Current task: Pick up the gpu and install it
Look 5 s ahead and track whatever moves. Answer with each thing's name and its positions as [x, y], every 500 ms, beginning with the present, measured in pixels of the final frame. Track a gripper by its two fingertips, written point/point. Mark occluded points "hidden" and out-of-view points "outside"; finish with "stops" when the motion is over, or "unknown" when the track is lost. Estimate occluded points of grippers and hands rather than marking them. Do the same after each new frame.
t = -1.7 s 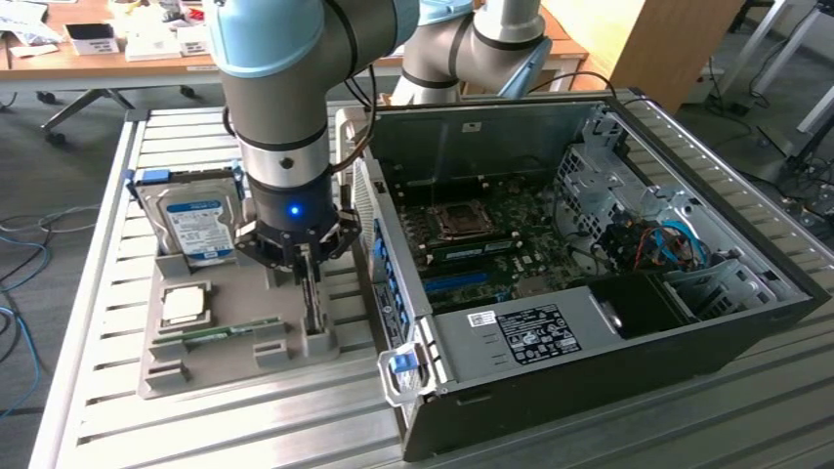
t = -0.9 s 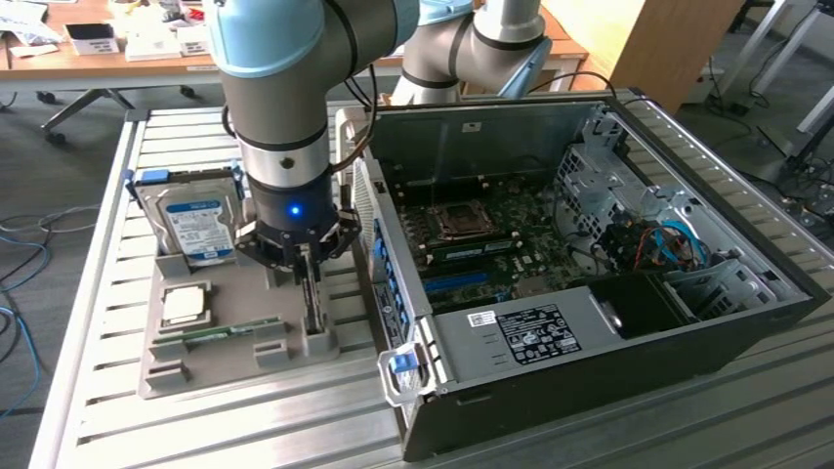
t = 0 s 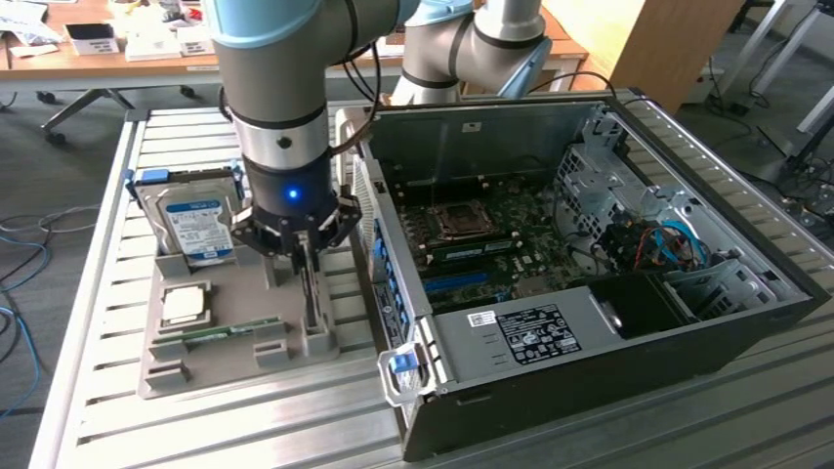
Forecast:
graphics card: [309, 278] [308, 271] [307, 265] [306, 259] [305, 253] [304, 246] [303, 240] [302, 234] [301, 228] stops
gripper: [314, 269]/[299, 271] [313, 261]/[298, 263] [313, 259]/[298, 262] [313, 257]/[297, 259] [311, 246]/[296, 249] [310, 234]/[294, 236] [309, 222]/[292, 224] stops

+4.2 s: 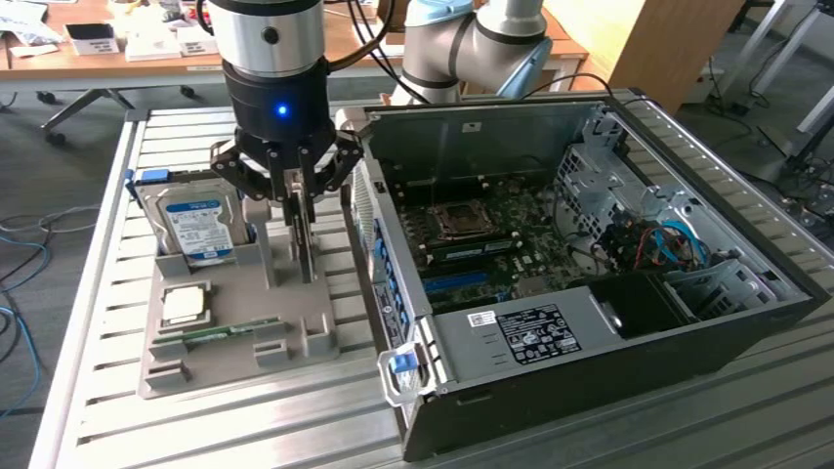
graphics card: [301, 225] [301, 223] [300, 221] [300, 218] [300, 216] [300, 215] [300, 215] [300, 215] [300, 213] [299, 207] [298, 199]
gripper: [308, 219]/[292, 221] [308, 218]/[292, 220] [308, 215]/[291, 217] [308, 212]/[291, 214] [308, 210]/[291, 213] [308, 210]/[290, 212] [307, 210]/[290, 212] [308, 210]/[290, 212] [307, 208]/[290, 210] [307, 204]/[290, 206] [306, 196]/[289, 198]

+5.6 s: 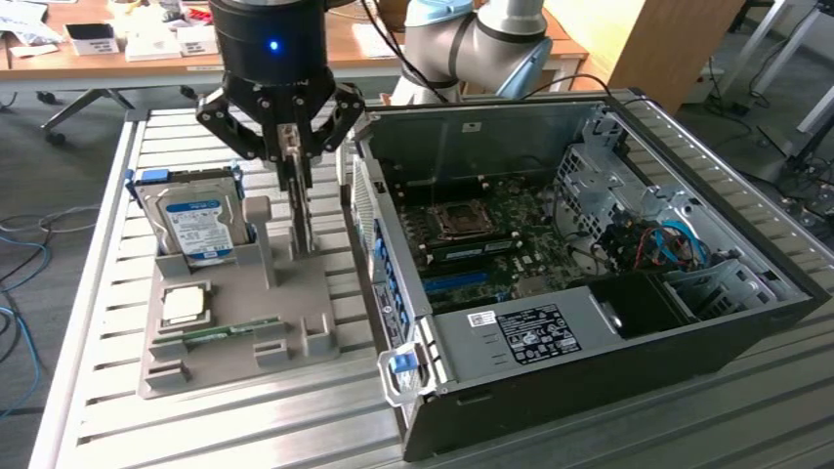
graphics card: [297, 188] [296, 176] [295, 166] [294, 160] [293, 155] [293, 154] [293, 152] [294, 151] [295, 151] [299, 150] [302, 150]
gripper: [305, 185]/[287, 187] [304, 174]/[285, 176] [303, 165]/[284, 167] [302, 157]/[283, 159] [301, 154]/[282, 156] [301, 154]/[282, 156] [301, 151]/[282, 152] [301, 151]/[282, 152] [303, 150]/[283, 152] [306, 150]/[287, 152] [310, 150]/[290, 151]

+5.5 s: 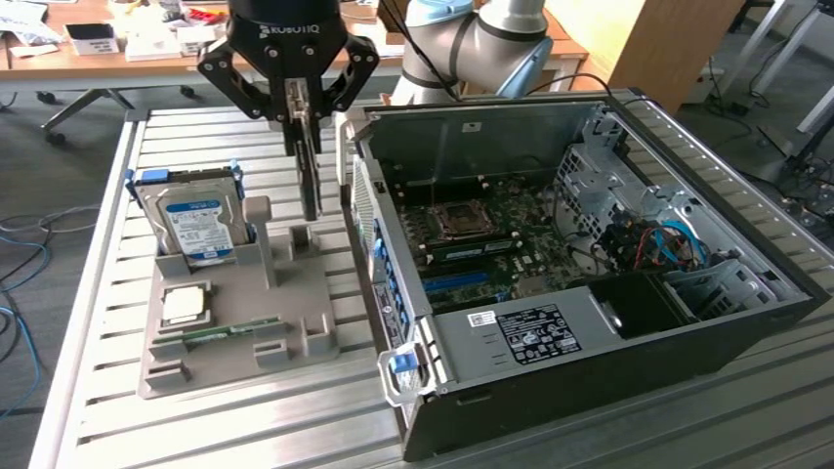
graphics card: [305, 150] [310, 150] [315, 150] [324, 149] [334, 148] [344, 147] [356, 147] [367, 147] [379, 146] [391, 145] [402, 144]
gripper: [312, 149]/[293, 151] [316, 149]/[297, 151] [321, 149]/[303, 150] [329, 148]/[310, 149] [339, 147]/[320, 149] [349, 146]/[331, 147] [359, 145]/[341, 147] [370, 144]/[352, 145] [381, 142]/[364, 144] [392, 141]/[375, 143] [402, 140]/[385, 142]

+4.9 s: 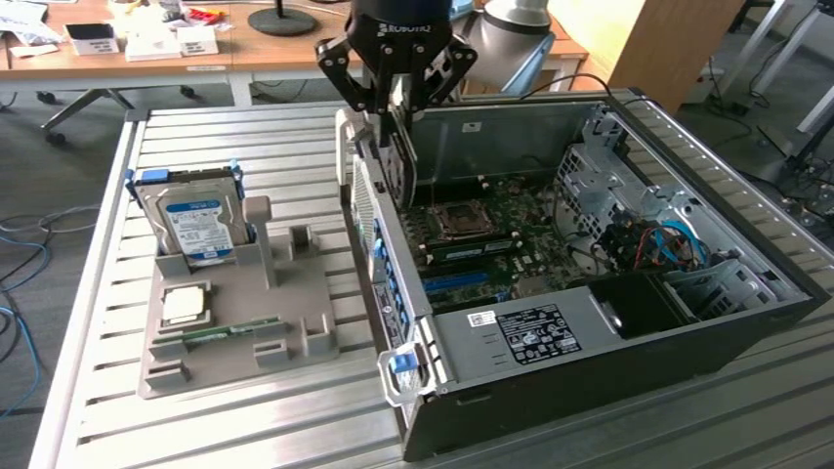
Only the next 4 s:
graphics card: [400, 145] [410, 144] [420, 143] [430, 143] [441, 142] [451, 142] [461, 141] [471, 141] [481, 141]
gripper: [400, 141]/[383, 142] [409, 140]/[392, 141] [419, 139]/[402, 140] [429, 138]/[412, 139] [440, 137]/[424, 138] [450, 135]/[434, 137] [461, 134]/[445, 136] [470, 134]/[455, 135] [478, 133]/[462, 134]

